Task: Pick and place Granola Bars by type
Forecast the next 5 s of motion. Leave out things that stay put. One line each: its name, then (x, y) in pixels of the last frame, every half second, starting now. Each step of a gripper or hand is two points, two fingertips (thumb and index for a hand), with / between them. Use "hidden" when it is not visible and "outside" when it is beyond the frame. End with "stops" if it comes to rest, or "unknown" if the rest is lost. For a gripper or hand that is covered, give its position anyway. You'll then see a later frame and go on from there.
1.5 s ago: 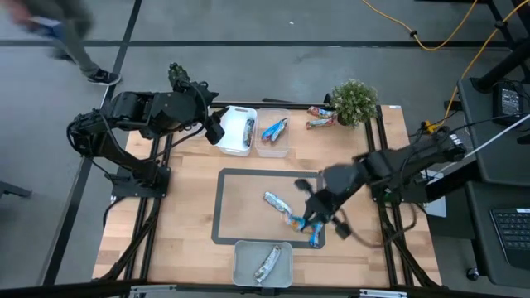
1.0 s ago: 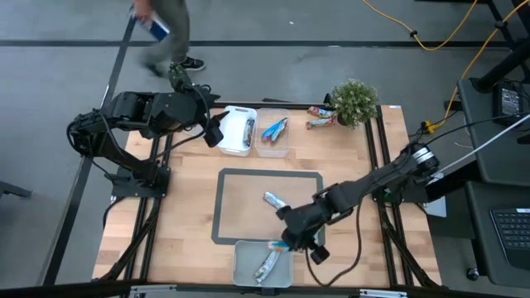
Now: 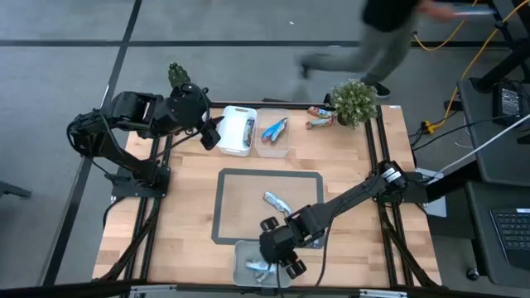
dark blue granola bar: (316, 234) hidden hidden hidden hidden (312, 206) (304, 156) (286, 139) (275, 129) (272, 122) (264, 112)
robot's left gripper: (215, 105)/(223, 117) (213, 106)/(222, 118) (213, 106)/(222, 118) (213, 105)/(222, 117) (216, 114)/(224, 126) (216, 114)/(224, 126) (222, 112)/(230, 125) (255, 119)/(258, 136) (272, 118)/(276, 137) (276, 109)/(280, 121) (274, 108)/(275, 110)
robot's right gripper: (275, 262)/(270, 252) (304, 241)/(312, 229) (320, 231)/(332, 223) (310, 235)/(321, 226) (301, 230)/(305, 227) (318, 209)/(319, 208) (314, 160)/(315, 159) (284, 142)/(284, 141) (273, 132)/(273, 131) (271, 128)/(271, 126) (274, 116)/(275, 112)

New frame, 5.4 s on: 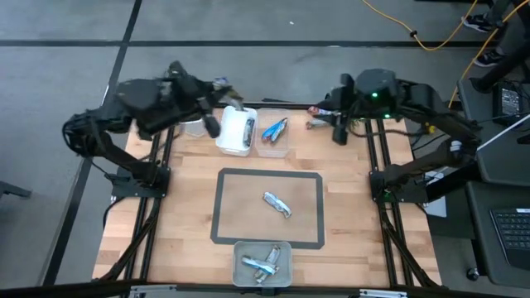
dark blue granola bar: (229, 93) (222, 79) (224, 60) (230, 107) (231, 127) (228, 132) stops
robot's left gripper: (232, 83)/(233, 85) (221, 69)/(223, 71) (224, 50)/(226, 51) (229, 109)/(230, 110) (232, 112)/(235, 115) (240, 105)/(246, 111) (248, 100)/(254, 109) (247, 106)/(252, 115) (243, 110)/(248, 120) stops
robot's right gripper: (313, 117)/(315, 108) (331, 110)/(334, 102) (330, 123)/(333, 116) (328, 126)/(331, 120) (327, 126)/(330, 119) (324, 141)/(325, 134) (303, 170)/(302, 160) (290, 197)/(289, 180) (278, 204)/(284, 190) (281, 212)/(287, 198) (283, 213)/(287, 202)

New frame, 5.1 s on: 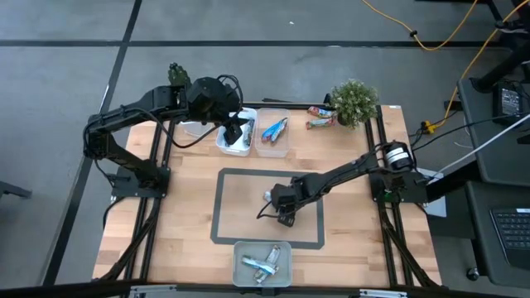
silver granola bar: (277, 203) hidden (297, 168) (292, 176) (288, 186) (278, 206) (259, 231) (254, 244) (255, 254) (256, 259) (255, 252)
robot's left gripper: (243, 111)/(248, 120) (243, 111)/(248, 120) (242, 112)/(246, 122) (241, 111)/(246, 121) (249, 118)/(253, 128) (254, 124)/(257, 135) (254, 126)/(256, 137) (249, 128)/(251, 139) (248, 125)/(251, 136) (247, 123)/(250, 134) (249, 127)/(251, 139)
robot's right gripper: (283, 212)/(287, 203) (282, 206)/(282, 205) (304, 180)/(305, 179) (312, 180)/(312, 180) (294, 191)/(294, 191) (289, 210)/(289, 210) (268, 239)/(268, 239) (270, 255)/(270, 255) (269, 266)/(269, 265) (274, 253)/(270, 236) (284, 165)/(288, 150)

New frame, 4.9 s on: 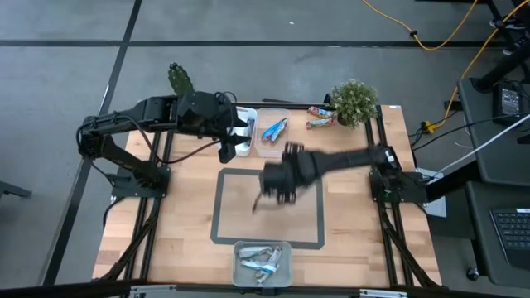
red and blue granola bar: (320, 123) (320, 123) (320, 123) (320, 123) (320, 123) (315, 134) hidden hidden (293, 81) (275, 104) (273, 118)
robot's left gripper: (248, 127)/(251, 138) (243, 121)/(246, 133) (223, 102)/(230, 112) (219, 94)/(228, 103) stops
robot's right gripper: (283, 180)/(286, 165) (292, 127)/(296, 114) (316, 129)/(318, 118) (314, 128)/(317, 118) (313, 132)/(315, 124) (310, 138)/(310, 137) (310, 120)/(310, 119) (333, 93)/(333, 91) (293, 81)/(293, 79) (273, 101)/(273, 100) (275, 120)/(275, 119)

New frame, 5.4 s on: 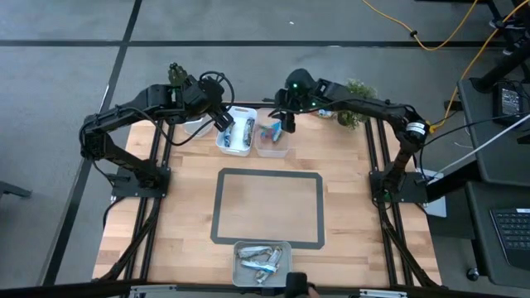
red and blue granola bar: (320, 112) (320, 112) (320, 112) (320, 112) (320, 112) (320, 113) hidden hidden hidden (292, 60) (286, 85)
hand on the right: (301, 296)/(311, 288) (335, 284)/(348, 269) (340, 273)/(354, 257) (340, 274)/(353, 259) (338, 277)/(350, 263) (336, 287)/(347, 275) outside outside outside outside outside
robot's right gripper: (272, 116)/(273, 108) (300, 106)/(303, 93) (310, 104)/(316, 93) (312, 117)/(319, 105) (314, 122)/(320, 112) (316, 122)/(316, 122) (309, 119)/(309, 118) (313, 101)/(313, 101) (301, 81)/(301, 81) (297, 60)/(297, 59) (273, 90)/(273, 89)

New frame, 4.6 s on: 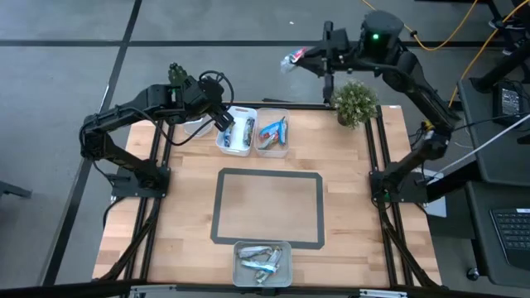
red and blue granola bar: (292, 60) (284, 91) (276, 123) (269, 138) stops
robot's left gripper: (217, 95)/(226, 103) (217, 95)/(226, 103) (217, 95)/(226, 103) (221, 98)/(229, 106) (216, 99)/(225, 108) (162, 96)/(170, 105) (191, 135)/(193, 139) (212, 152)/(213, 159) (214, 163)/(214, 172) (212, 161)/(211, 170) (211, 159)/(209, 168)
robot's right gripper: (293, 59)/(293, 59) (271, 101)/(271, 100) (273, 121)/(273, 121) (272, 129)/(272, 128) (280, 125)/(280, 122) (310, 83)/(312, 80) (313, 87)/(314, 84) (308, 107)/(310, 104) (308, 109)/(310, 106) (298, 115)/(299, 112) (300, 163)/(299, 160)

